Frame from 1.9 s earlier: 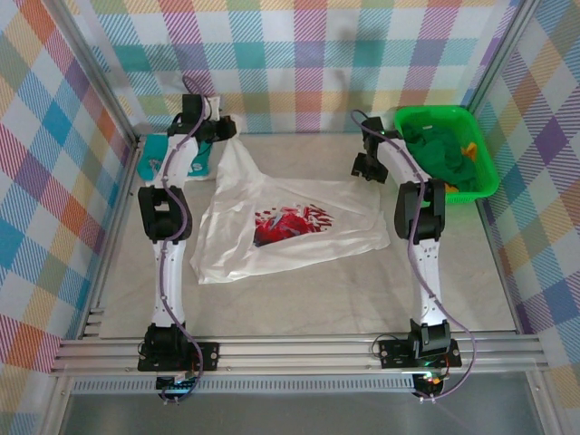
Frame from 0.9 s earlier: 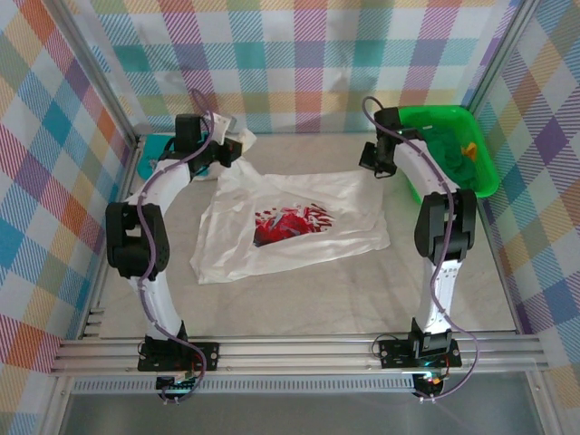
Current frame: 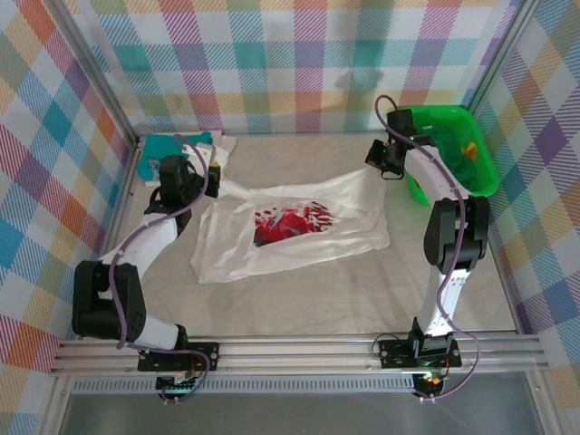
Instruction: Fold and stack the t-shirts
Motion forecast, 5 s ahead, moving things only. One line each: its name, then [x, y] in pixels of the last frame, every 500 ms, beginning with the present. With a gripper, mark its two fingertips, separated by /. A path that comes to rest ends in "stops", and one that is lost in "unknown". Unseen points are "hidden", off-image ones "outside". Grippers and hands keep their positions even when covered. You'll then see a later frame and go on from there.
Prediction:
robot's left gripper: [217, 166]/[217, 166] [212, 199]/[212, 199] [208, 206]/[208, 206] [197, 220]/[214, 220] [205, 214]/[222, 210] [199, 222]/[210, 218] [201, 218]/[201, 218] [186, 224]/[199, 219] [201, 228]/[201, 228] [197, 215]/[203, 213] [204, 231]/[211, 228]
robot's right gripper: [375, 161]/[376, 162] [374, 189]/[374, 190] [378, 195]/[378, 195] [374, 199]/[383, 204] [345, 198]/[355, 202] [344, 204]/[356, 208] stops

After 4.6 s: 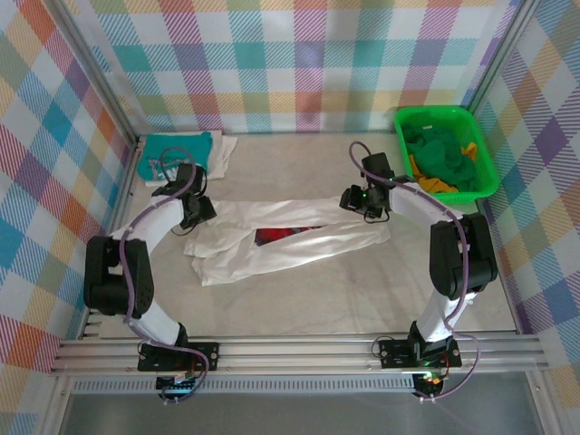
white t-shirt with red print: [281, 236] [281, 236] [281, 236] [281, 236] [283, 234] [285, 232] [288, 231] [295, 228] [299, 237] stops
robot's left gripper: [192, 219]/[206, 213] [207, 230]/[207, 230] [209, 225]/[209, 225] [234, 252]/[234, 251] [237, 241]/[253, 240] [226, 225]/[226, 225] [229, 231]/[229, 231] [255, 185]/[255, 185] [291, 175]/[291, 175] [242, 173]/[250, 168] [254, 177]/[260, 174]
robot's right gripper: [344, 205]/[357, 210] [344, 204]/[357, 208] [343, 203]/[357, 207] [341, 205]/[356, 210] [341, 203]/[355, 209] [342, 203]/[343, 203] [353, 212]/[354, 212] [350, 261]/[351, 261] [324, 255]/[327, 256] [315, 178]/[324, 181] [306, 180]/[310, 182]

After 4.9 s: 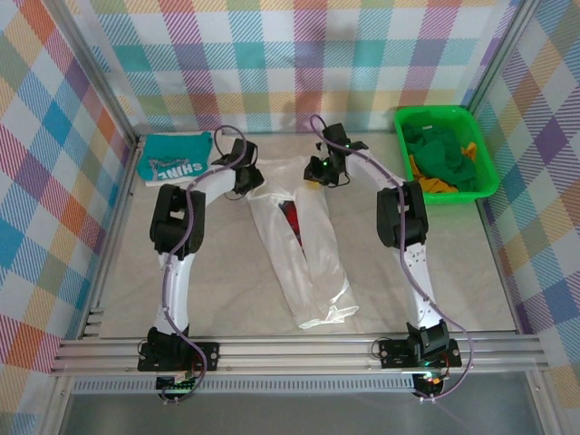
white t-shirt with red print: [299, 237] [296, 229] [294, 221] [292, 216] [292, 216] [291, 218] [289, 223] [287, 227] stops
robot's left gripper: [249, 185]/[256, 181] [275, 157]/[281, 154] [240, 158]/[253, 152] [237, 252]/[248, 248] [245, 280]/[256, 277] [247, 282]/[247, 282] [233, 298]/[248, 290] [232, 288]/[248, 281] [238, 290]/[250, 285] [232, 291]/[248, 284] [220, 296]/[239, 289]
robot's right gripper: [306, 179]/[310, 180] [316, 176]/[320, 178] [321, 178]/[329, 182] [306, 276]/[319, 279] [290, 289]/[301, 294] [308, 289]/[309, 289] [316, 298]/[325, 301] [305, 292]/[316, 296] [301, 296]/[310, 299] stops

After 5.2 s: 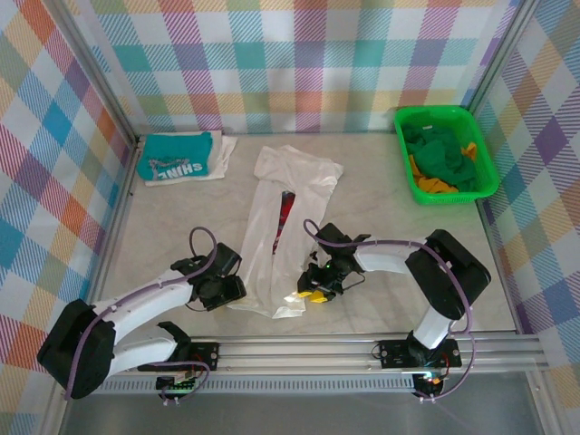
white t-shirt with red print: [285, 230] [285, 230] [285, 229] [285, 228] [286, 228] [291, 225] [295, 220] [297, 212] stops
robot's left gripper: [222, 300]/[239, 293] [225, 299]/[238, 294] [245, 290]/[251, 287] [242, 290]/[243, 290] [244, 287]/[244, 286] [263, 307]/[263, 307] [261, 260]/[262, 260] [268, 224]/[268, 224] [262, 198]/[273, 196] [265, 210]/[271, 208] [281, 222]/[281, 222]
robot's right gripper: [298, 296]/[309, 300] [298, 296]/[308, 300] [297, 295]/[308, 300] [283, 299]/[293, 304] [295, 298]/[295, 298] [328, 315]/[328, 315] [326, 263]/[326, 264] [324, 234]/[324, 235] [320, 209]/[329, 216] [326, 213]/[327, 213] [319, 232]/[320, 233]

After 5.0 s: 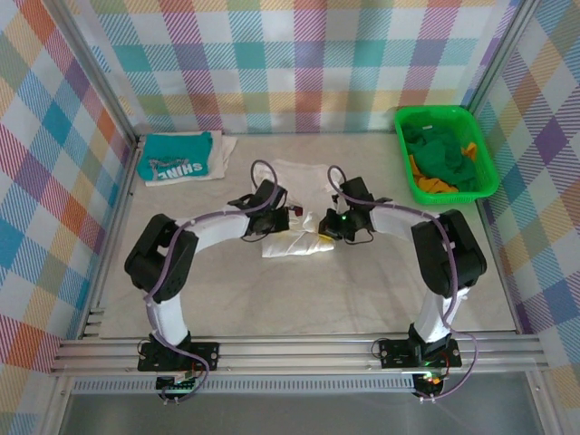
robot's left gripper: [281, 223]/[281, 222] [277, 190]/[279, 190] [278, 195]/[278, 195] [284, 220]/[284, 220] [280, 177]/[280, 177] [269, 185]/[269, 185] [265, 194]/[266, 194] [256, 188]/[262, 186] [261, 234]/[273, 229] [258, 248]/[273, 241] [266, 245]/[280, 240]
robot's right gripper: [320, 233]/[320, 233] [313, 204]/[313, 204] [318, 203]/[318, 203] [312, 236]/[313, 236] [313, 194]/[313, 194] [318, 201]/[318, 201] [316, 206]/[316, 206] [316, 196]/[323, 200] [324, 231]/[337, 240] [322, 237]/[334, 247] [317, 237]/[327, 246]

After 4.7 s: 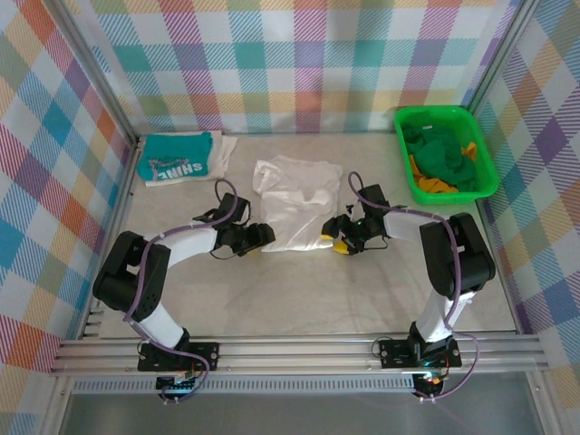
white t-shirt with red print: [297, 203] [298, 204] [298, 205] [302, 227] [298, 223] [295, 215] [294, 210] [292, 205] stops
robot's left gripper: [257, 247]/[272, 240] [271, 244]/[276, 242] [270, 237]/[271, 237] [268, 263]/[268, 263] [264, 220]/[264, 220] [261, 196]/[261, 196] [245, 177]/[258, 172] [277, 182]/[282, 181] [268, 184]/[278, 181] [269, 195]/[279, 192] [262, 210]/[272, 206]
robot's right gripper: [321, 236]/[333, 247] [318, 238]/[323, 243] [325, 241]/[326, 241] [331, 270]/[332, 270] [329, 218]/[330, 218] [321, 190]/[322, 190] [319, 161]/[326, 168] [301, 174]/[301, 174] [307, 190]/[307, 191] [311, 194]/[311, 195] [312, 206]/[313, 207]

